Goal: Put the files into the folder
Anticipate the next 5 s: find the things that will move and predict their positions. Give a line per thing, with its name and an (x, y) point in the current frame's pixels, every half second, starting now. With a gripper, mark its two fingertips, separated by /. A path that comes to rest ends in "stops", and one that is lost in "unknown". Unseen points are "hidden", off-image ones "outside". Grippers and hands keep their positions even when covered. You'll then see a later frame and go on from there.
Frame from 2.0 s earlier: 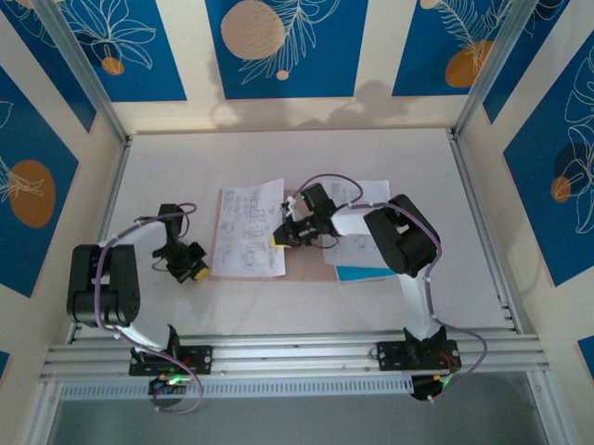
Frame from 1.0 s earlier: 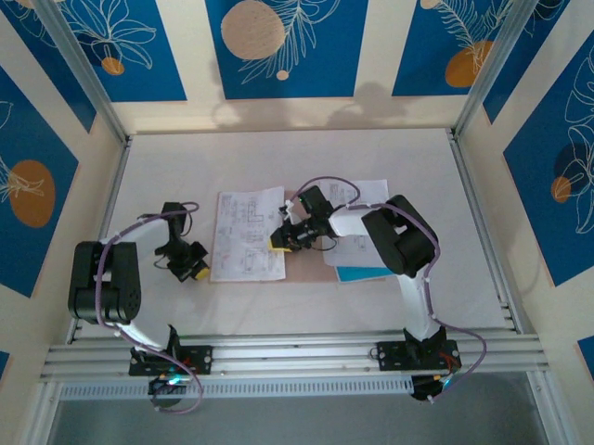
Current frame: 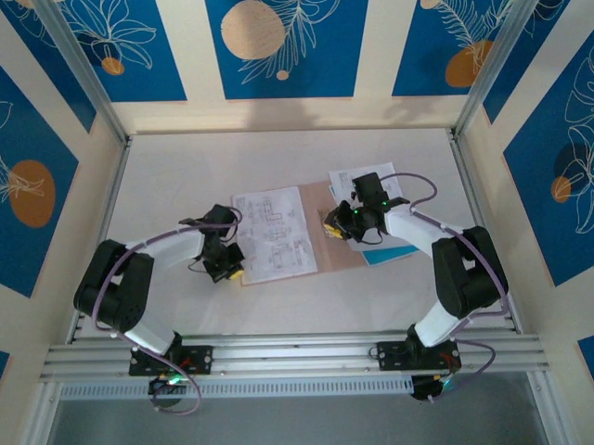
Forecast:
robot's left gripper: (240, 274)/(240, 274) (268, 263)/(268, 263) (288, 266)/(288, 266) stops
robot's right gripper: (326, 225)/(331, 229) (329, 229)/(329, 230) (330, 228)/(330, 229) (329, 233)/(329, 233) (330, 233)/(330, 233) (331, 233)/(331, 234) (332, 235)/(333, 235) (333, 235)/(333, 235) (333, 235)/(333, 236) (334, 235)/(334, 235) (333, 222)/(334, 223)

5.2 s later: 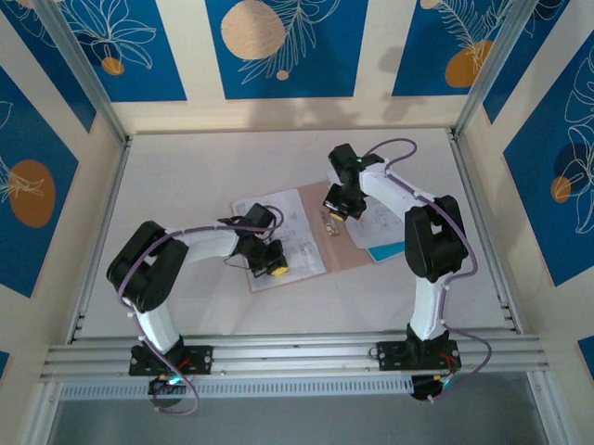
white printed drawing sheets: (277, 239) (275, 240) (274, 240) (274, 241) (269, 235) (265, 231) stops
white printed drawing sheets: (372, 203) (371, 205) (371, 205) (370, 206) (371, 213) (370, 219) (370, 219) (370, 219) (371, 219) (366, 220) (363, 221)
blue file sheet: (381, 211) (380, 213) (379, 214) (379, 214) (377, 222) (376, 227) (376, 227) (376, 227) (376, 228) (371, 230) (365, 231)
robot's left gripper: (285, 271)/(285, 271) (283, 272)/(283, 272) (283, 272)/(283, 272) (281, 271)/(281, 271) (267, 264)/(267, 264) (280, 251)/(285, 249) (334, 267)/(344, 265) (349, 276)/(359, 273) (358, 274)/(358, 274) (348, 277)/(348, 277) (339, 271)/(339, 271)
robot's right gripper: (336, 216)/(337, 216) (322, 216)/(338, 230) (308, 203)/(319, 218) (303, 185)/(313, 199) (313, 169)/(324, 182) (353, 223)/(363, 236) (364, 229)/(374, 242) (370, 226)/(379, 239) (370, 226)/(379, 239) (356, 228)/(366, 240) (342, 231)/(351, 243)

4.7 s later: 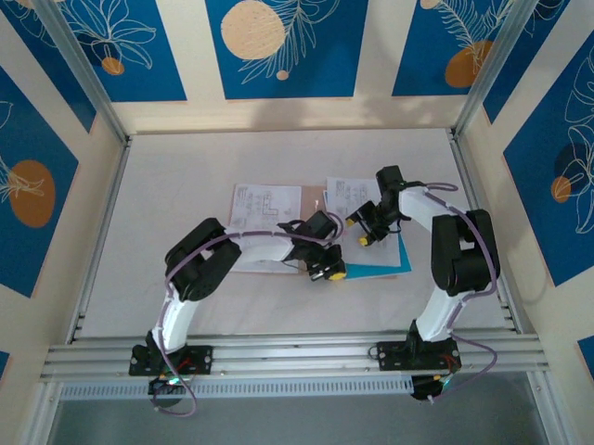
white printed drawing sheets: (362, 221) (364, 222) (366, 223) (367, 225) (368, 230) (368, 234) (365, 233) (363, 231) stops
robot's left gripper: (343, 275)/(343, 275) (334, 271)/(334, 271) (331, 271)/(331, 271) (328, 270)/(328, 270) (327, 270)/(327, 270) (322, 271)/(328, 267) (320, 267)/(330, 262) (326, 262)/(334, 258) (326, 264)/(332, 261) (330, 264)/(330, 264) (334, 264)/(334, 264)
robot's right gripper: (349, 227)/(358, 239) (342, 234)/(351, 246) (353, 238)/(362, 250) (352, 244)/(362, 256) (360, 257)/(372, 267) (352, 255)/(364, 264) (348, 252)/(360, 261) (345, 251)/(358, 259) (343, 254)/(356, 261) (343, 247)/(362, 257) (355, 227)/(375, 240)

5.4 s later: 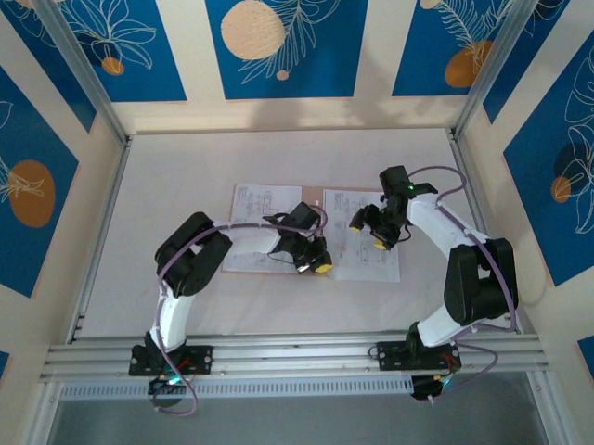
robot's left gripper: (330, 267)/(330, 267) (325, 267)/(325, 267) (326, 267)/(326, 267) (324, 268)/(327, 266) (318, 270)/(326, 265) (309, 270)/(319, 265) (311, 262)/(320, 257) (313, 259)/(319, 257) (312, 259)/(318, 257) (310, 262)/(316, 259) (286, 259)/(290, 257)
robot's right gripper: (355, 230)/(374, 242) (351, 233)/(370, 244) (347, 236)/(363, 247) (345, 240)/(361, 250) (343, 241)/(360, 250) (343, 242)/(359, 250) (341, 242)/(358, 250) (340, 234)/(356, 243) (343, 213)/(358, 222) (343, 215)/(358, 224) (338, 201)/(355, 212)

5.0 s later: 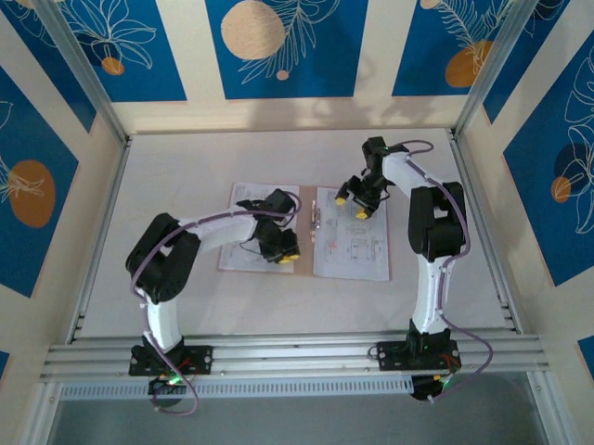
pink folder with metal clip: (305, 231) (306, 231) (311, 230) (314, 230) (314, 230) (314, 230) (316, 228) (322, 224) (328, 222) stops
white printed drawing sheets: (261, 228) (261, 228) (265, 230) (267, 233) (268, 233) (269, 233) (272, 233) (280, 235) (296, 246) stops
white printed drawing sheets: (352, 234) (352, 233) (355, 229) (359, 227) (359, 227) (360, 227) (362, 223) (366, 214) (368, 203) stops
robot's left gripper: (291, 259)/(295, 257) (278, 266)/(278, 266) (286, 268)/(286, 268) (291, 268)/(291, 268) (291, 268)/(291, 268) (292, 268)/(292, 268) (293, 268)/(293, 268) (309, 267)/(309, 267) (336, 267)/(336, 267) stops
robot's right gripper: (339, 204)/(355, 215) (335, 192)/(338, 194) (317, 187)/(317, 188) (313, 190)/(313, 191) (313, 197)/(314, 197) (312, 197)/(313, 197) (313, 211)/(314, 212) (350, 222)/(353, 226) (348, 216)/(353, 226) (338, 204)/(343, 213) (338, 208)/(342, 214)

